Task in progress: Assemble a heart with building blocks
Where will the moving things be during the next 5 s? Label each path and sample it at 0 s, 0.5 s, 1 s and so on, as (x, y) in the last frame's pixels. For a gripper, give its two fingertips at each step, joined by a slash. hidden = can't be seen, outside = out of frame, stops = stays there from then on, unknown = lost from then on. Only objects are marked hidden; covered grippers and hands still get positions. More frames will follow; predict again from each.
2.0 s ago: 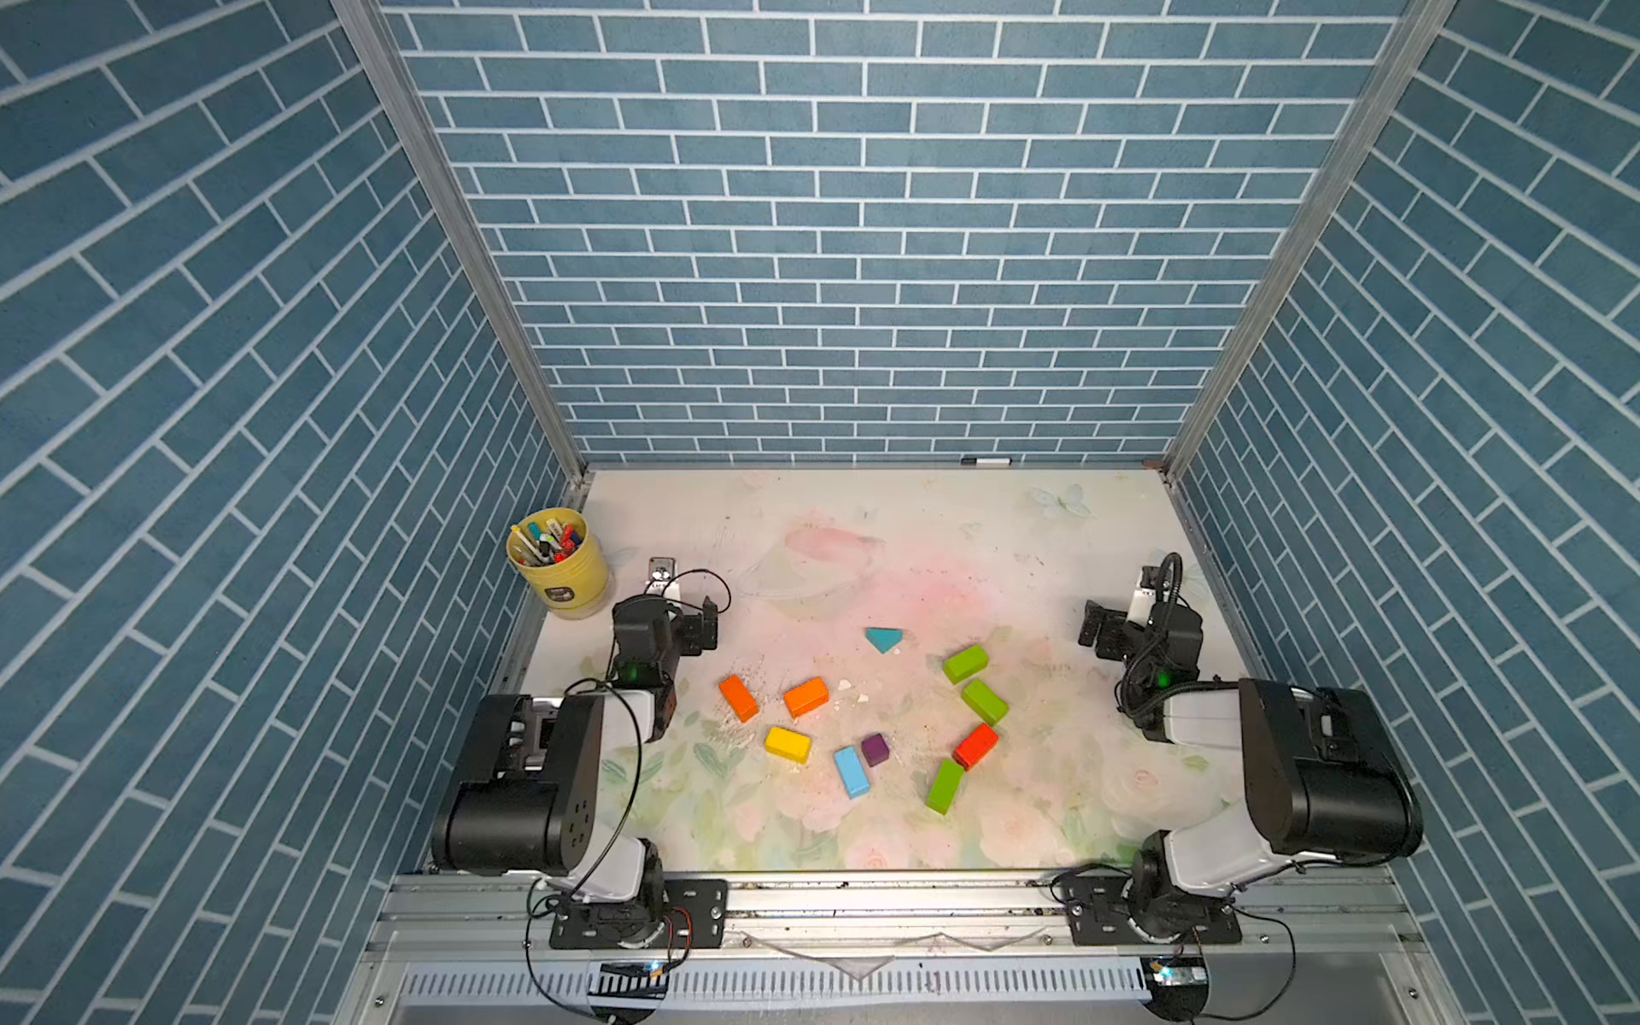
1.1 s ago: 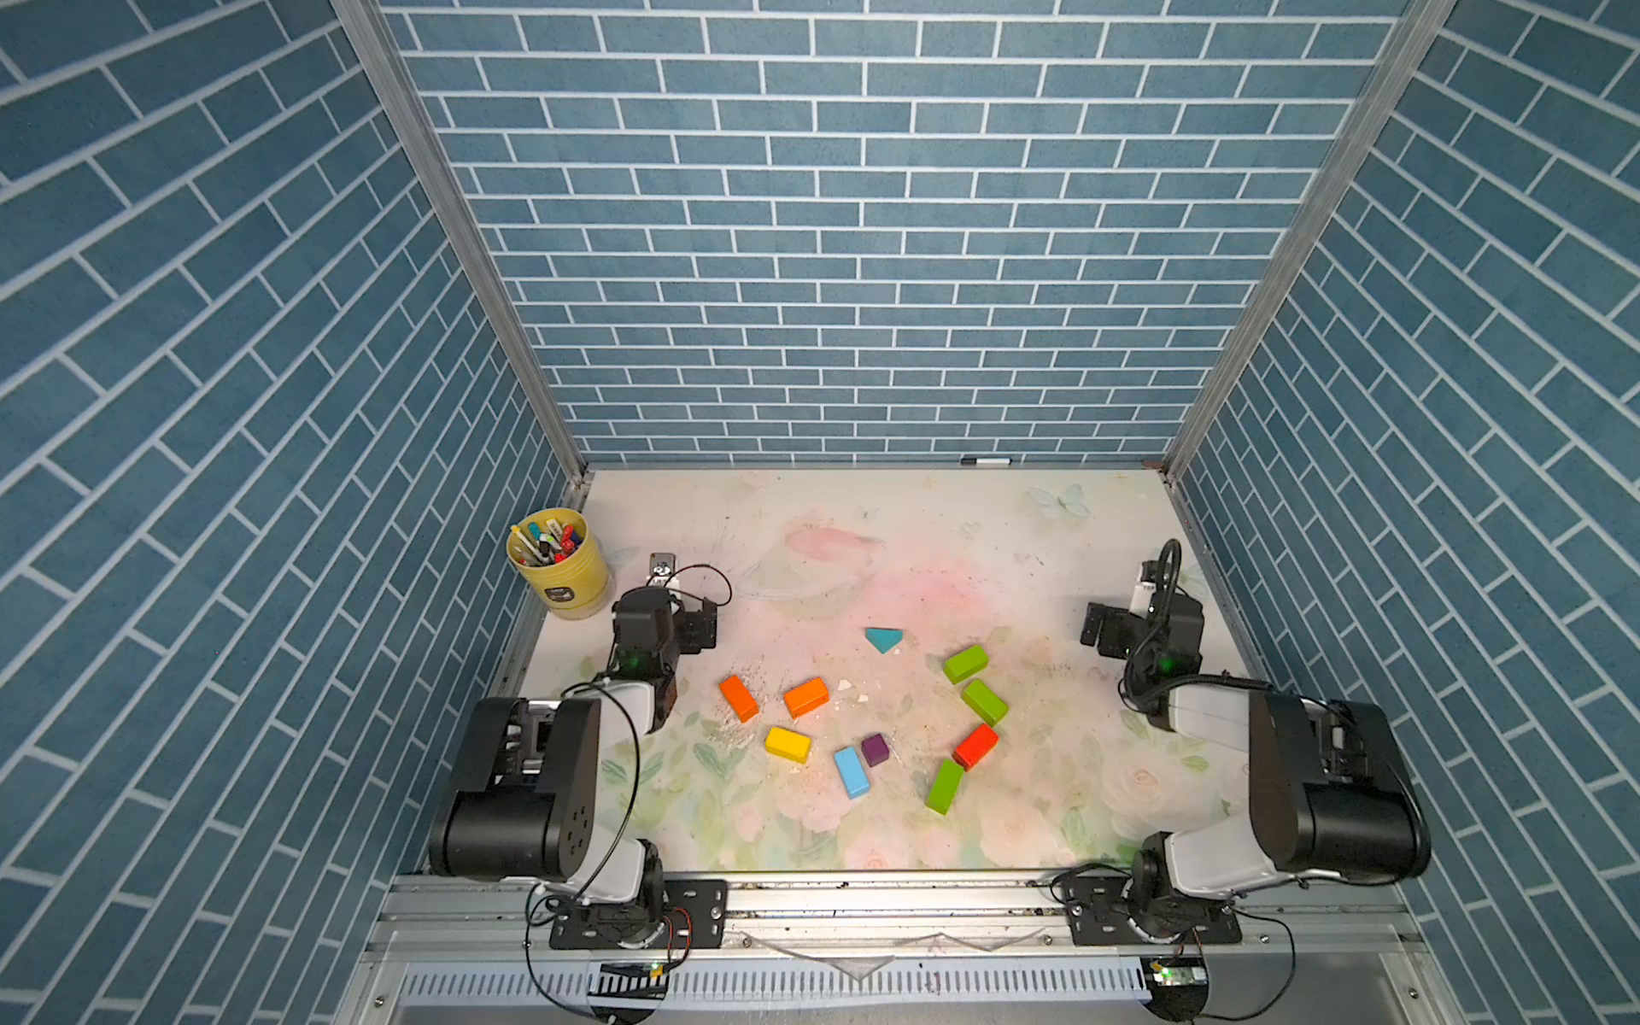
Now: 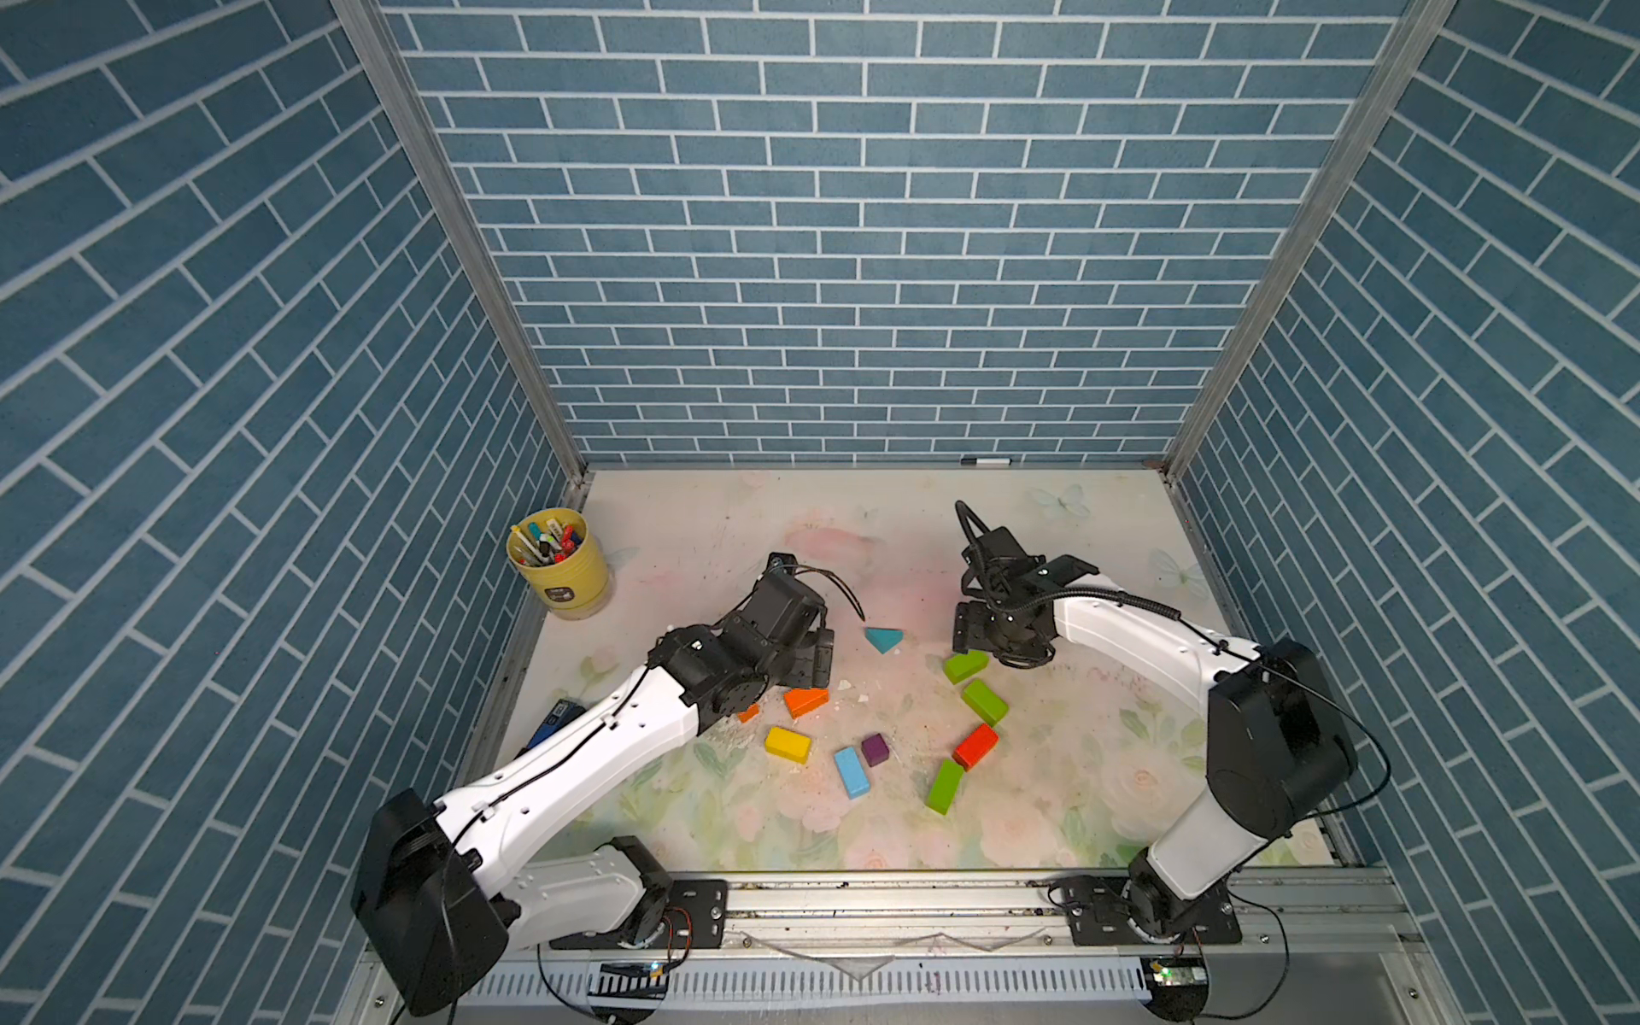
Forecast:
green rectangular block: (963, 661) (961, 663) (954, 668) (938, 656) (939, 656) (943, 656) (938, 656) (930, 656) hidden hidden hidden
robot's right gripper: (960, 642)/(1011, 650) (951, 649)/(995, 663) (948, 656)/(964, 661) (922, 647)/(961, 657) (913, 647)/(948, 651) (924, 646)/(955, 649) (924, 654)/(948, 656) (905, 652)/(938, 656) (914, 672)/(945, 666) (903, 663)/(926, 655) (902, 661)/(922, 654)

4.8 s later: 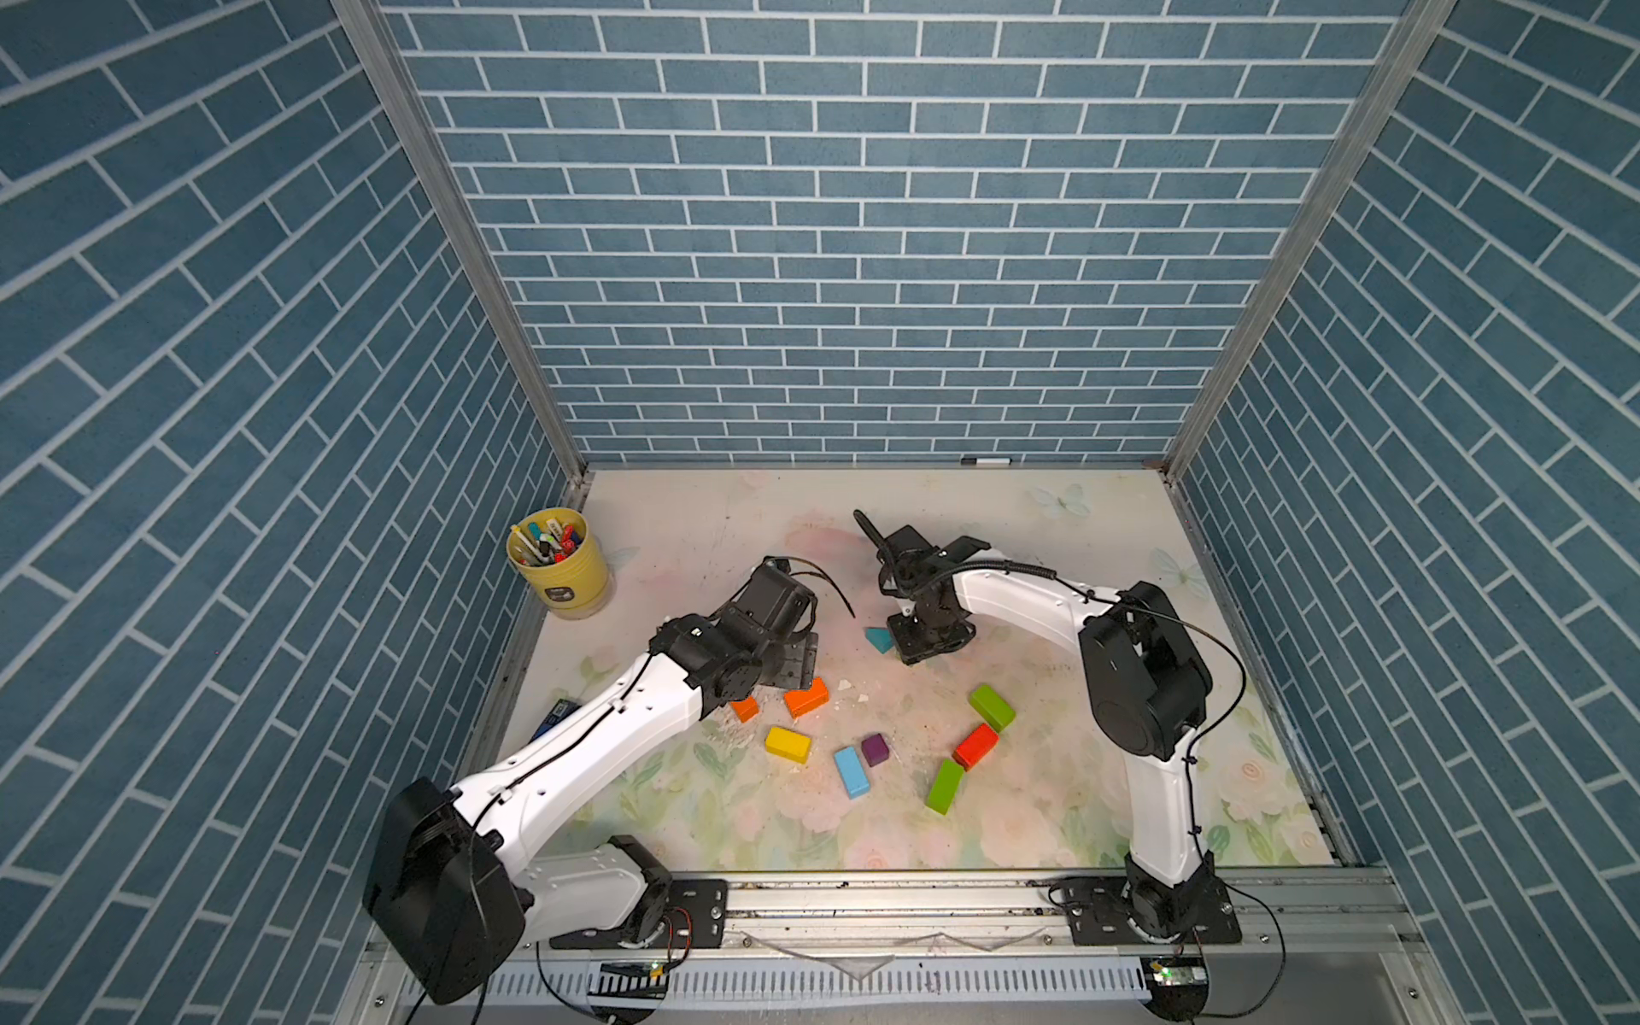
orange rectangular block: (805, 694) (805, 694) (805, 694) (805, 694) (805, 694) hidden (825, 684) (846, 660) (853, 653) hidden hidden
robot's left gripper: (754, 647)/(806, 655) (751, 650)/(803, 658) (745, 658)/(797, 666) (745, 662)/(797, 669) (754, 673)/(809, 682) (775, 697)/(824, 712) (813, 684)/(831, 688) (838, 651)/(866, 649) (819, 659)/(851, 659) (818, 682)/(849, 689) (829, 651)/(859, 656)
robot's right gripper: (902, 660)/(924, 652) (902, 660)/(920, 654) (899, 659)/(920, 654) (889, 666)/(913, 660) (894, 670)/(926, 662) (945, 670)/(980, 666) (978, 666)/(1003, 666) (982, 663)/(1008, 663) stops

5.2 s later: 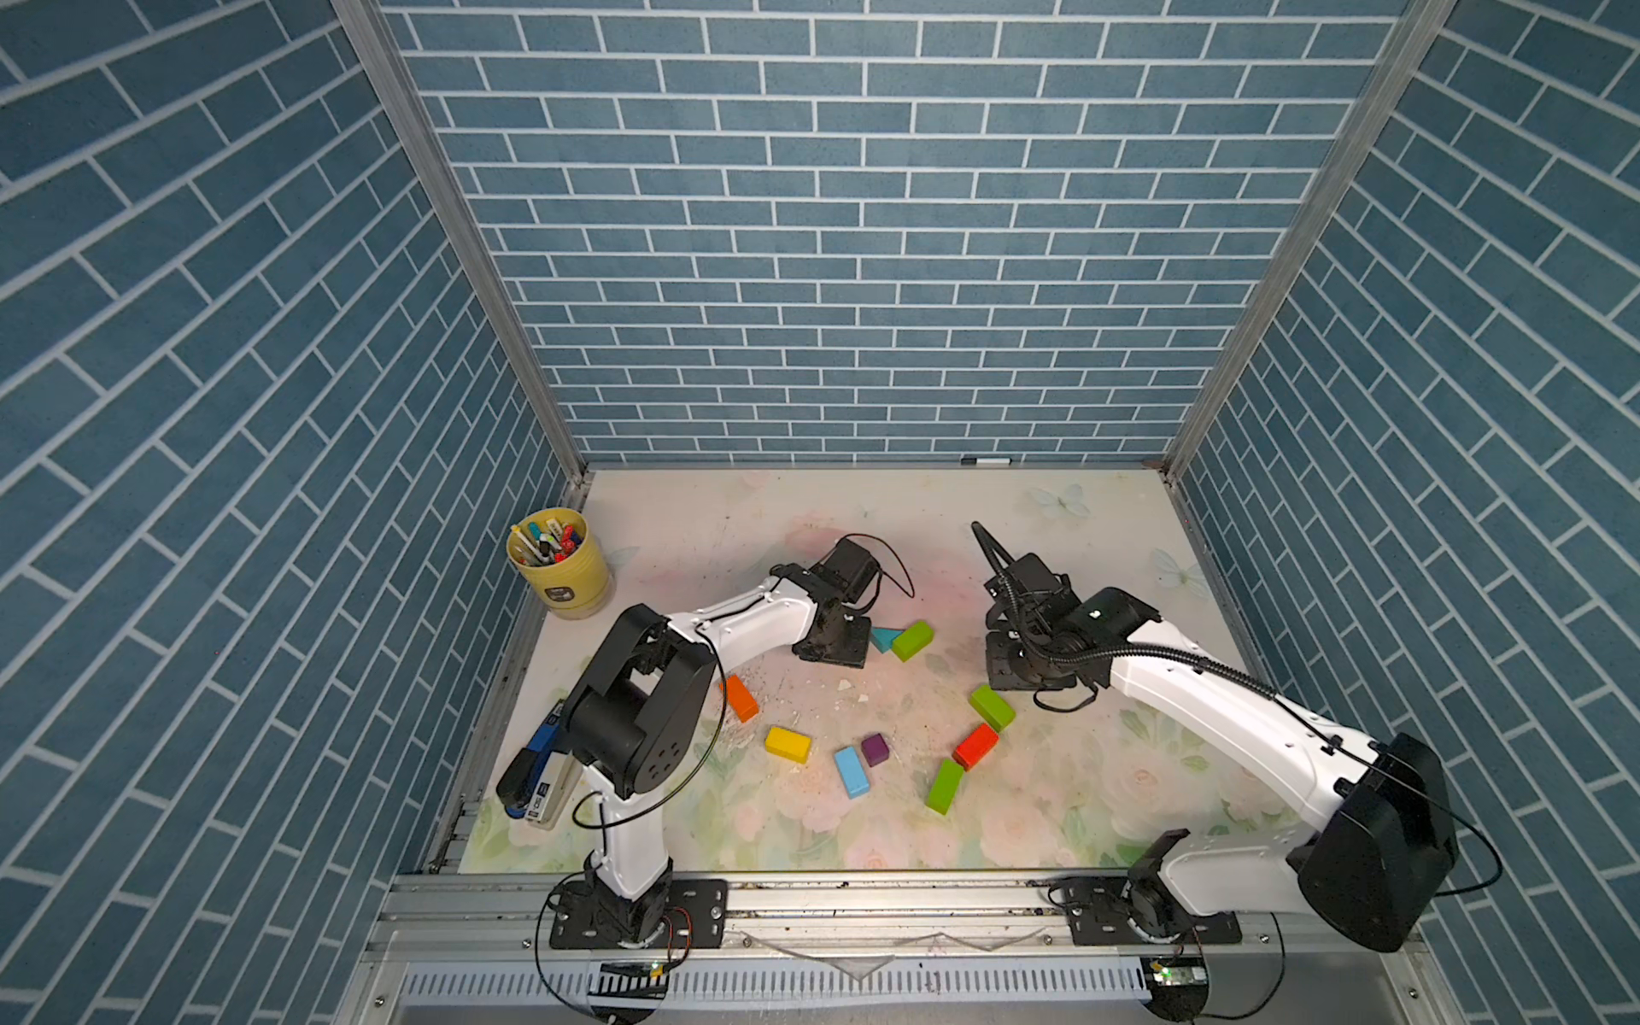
robot's left gripper: (829, 651)/(859, 655) (817, 653)/(837, 654) (833, 663)/(852, 663) (842, 668)/(872, 673) (848, 665)/(872, 671) (851, 651)/(870, 658) (849, 646)/(870, 653) (850, 640)/(871, 648) (844, 636)/(866, 644) (832, 634)/(860, 641) (773, 649)/(805, 649)
robot's right gripper: (990, 670)/(1018, 671) (990, 671)/(1018, 671) (990, 671)/(1019, 672) (991, 674)/(1019, 674) (993, 677)/(1021, 678) (993, 676)/(1022, 677) (993, 676)/(1022, 677) (994, 677)/(1022, 677) (995, 677)/(1023, 678) (942, 670)/(974, 669) (886, 653)/(923, 654)

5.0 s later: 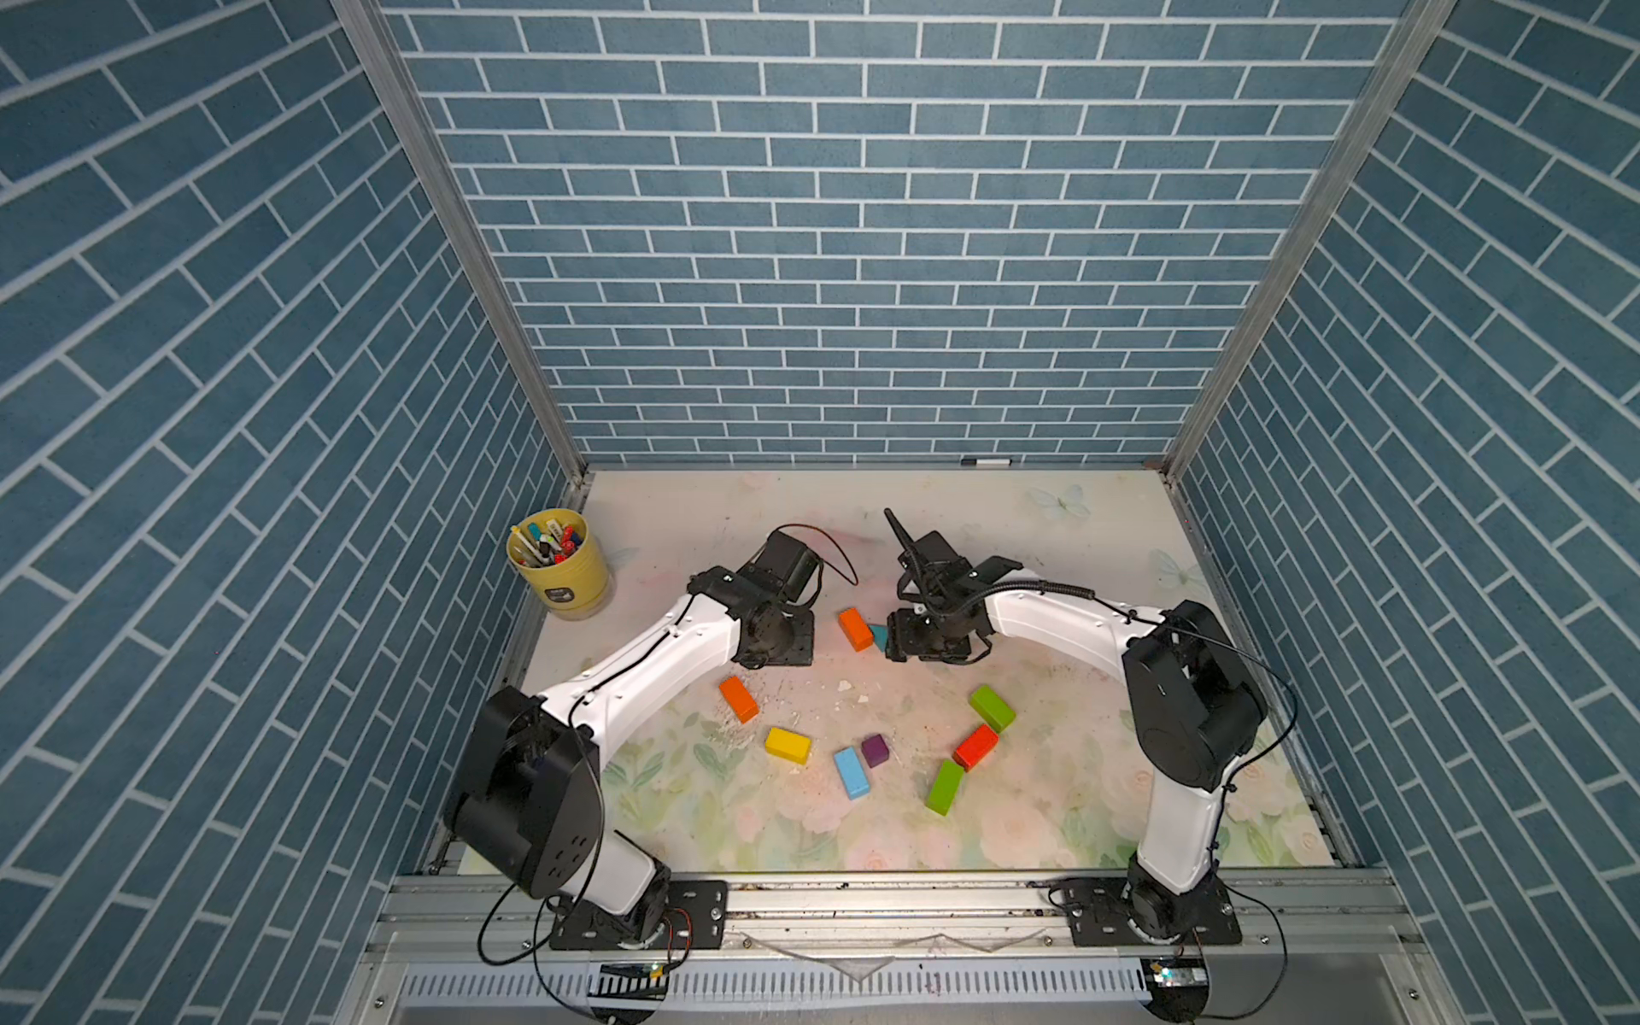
green rectangular block: (992, 705) (992, 705) (992, 705) (992, 705) hidden hidden hidden hidden (946, 682) hidden hidden
robot's right gripper: (886, 653)/(923, 654) (880, 657)/(914, 658) (876, 651)/(910, 653) (911, 659)/(956, 659) (977, 721)/(1011, 718) (941, 686)/(959, 682) (938, 698)/(968, 690) stops

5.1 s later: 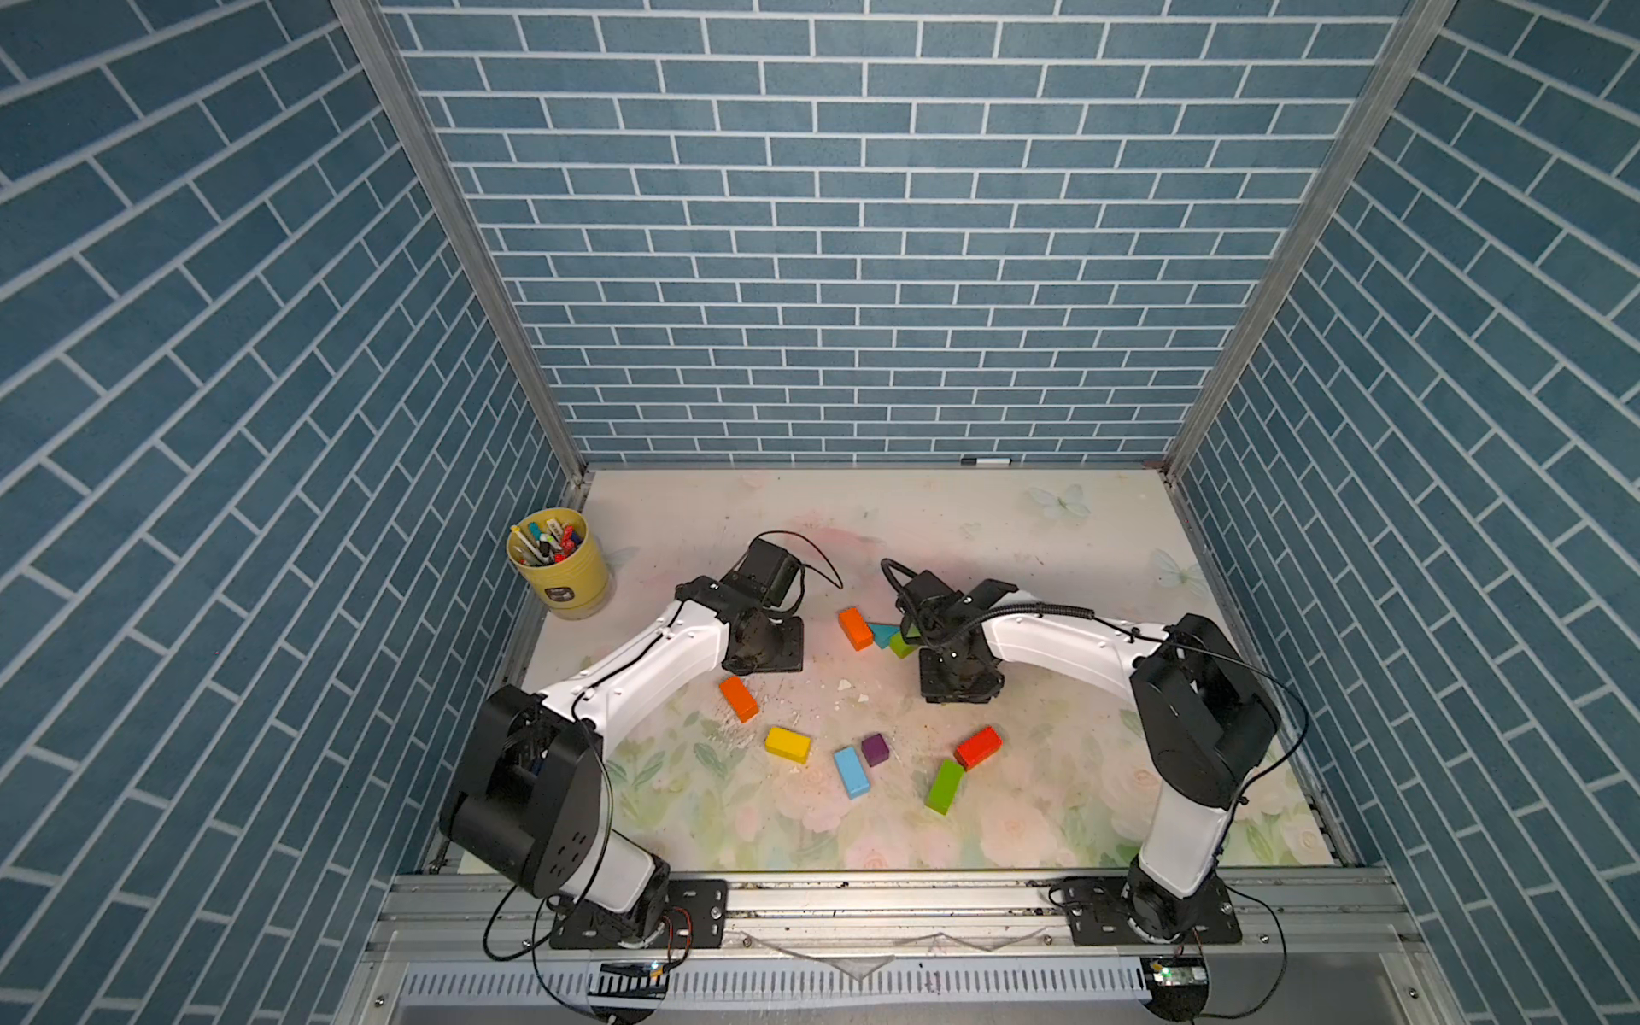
orange rectangular block: (738, 697) (738, 697) (738, 697) (738, 697) (738, 697) (738, 697) (738, 697) (738, 697) (738, 697) (751, 692) (795, 671)
robot's left gripper: (767, 658)/(799, 657) (763, 652)/(795, 651) (761, 652)/(793, 650) (754, 649)/(786, 647) (754, 649)/(785, 647) (753, 649)/(785, 647) (754, 648)/(785, 646) (744, 652)/(782, 651) (713, 685)/(757, 677) (736, 699)/(758, 694) (790, 665)/(811, 669)
robot's right gripper: (935, 698)/(961, 698) (936, 696)/(958, 697) (937, 686)/(967, 687) (931, 686)/(958, 686) (928, 676)/(952, 677) (924, 669)/(954, 671) (926, 663)/(957, 665) (923, 661)/(964, 663) (947, 665)/(991, 667) (960, 675)/(990, 676) (968, 672)/(994, 673)

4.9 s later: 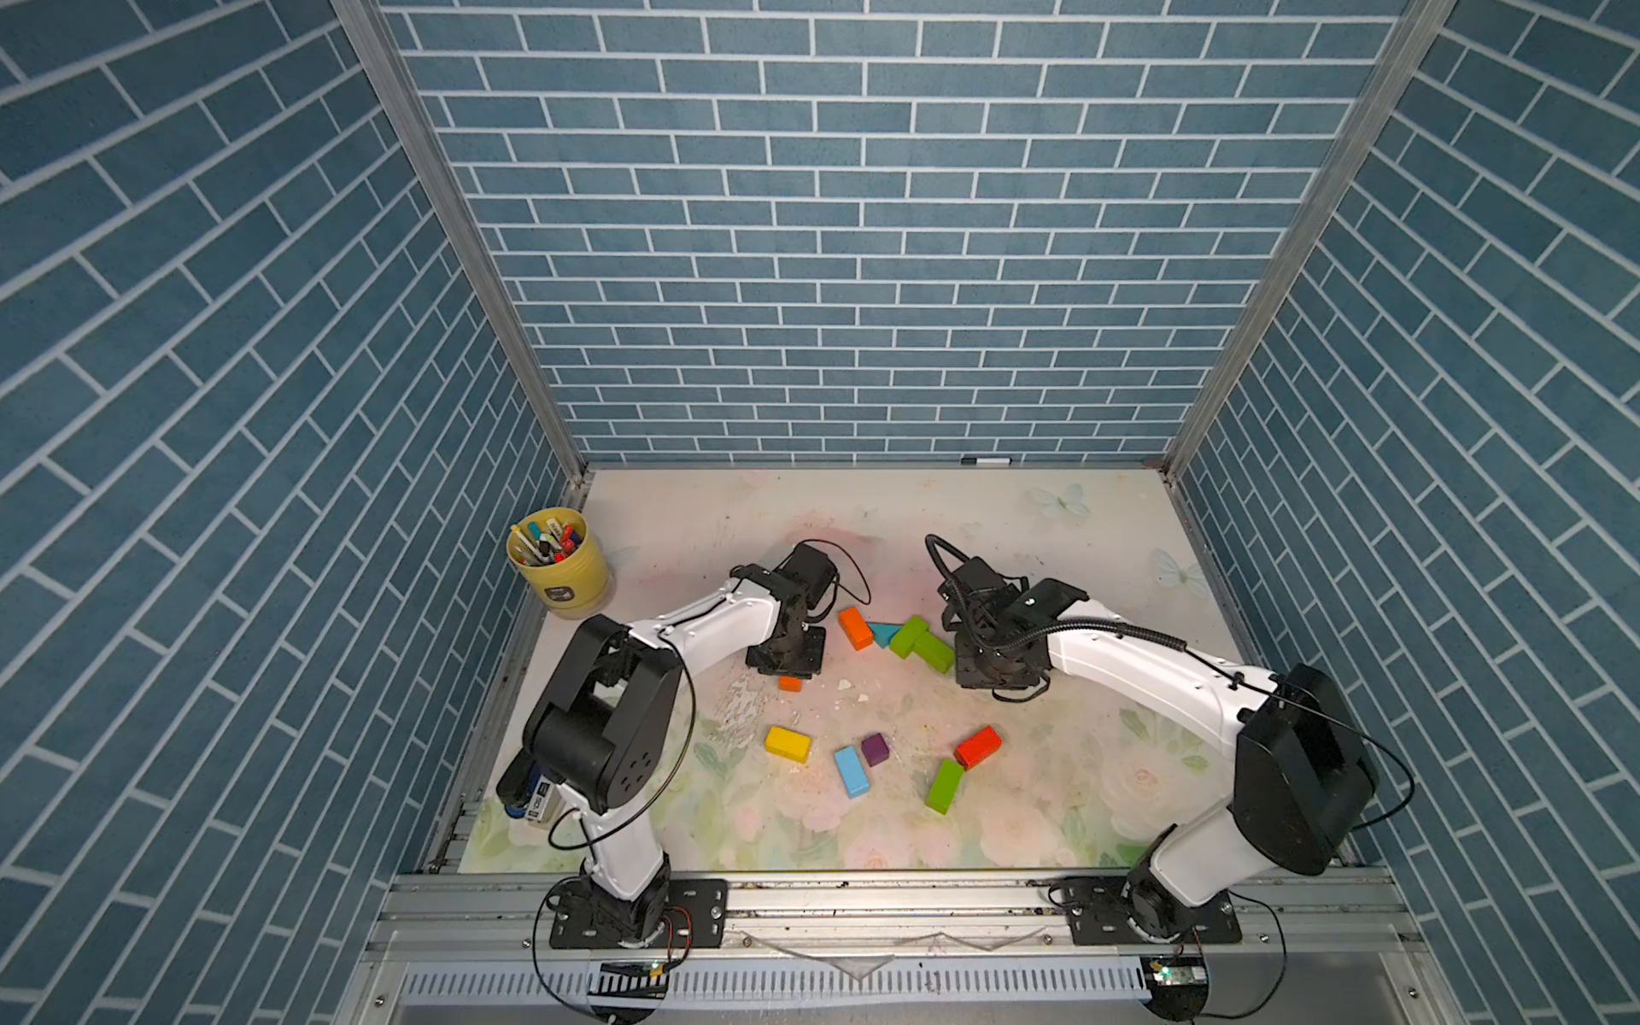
orange rectangular block: (792, 671) (810, 669) (817, 659) hidden hidden (825, 656) hidden hidden (817, 653) hidden (817, 646)
robot's left gripper: (784, 669)/(803, 671) (802, 663)/(819, 669) (806, 651)/(836, 663) (787, 677)/(823, 677) (801, 679)/(834, 670) (801, 657)/(833, 647) (799, 666)/(837, 666) (785, 669)/(817, 671) stops

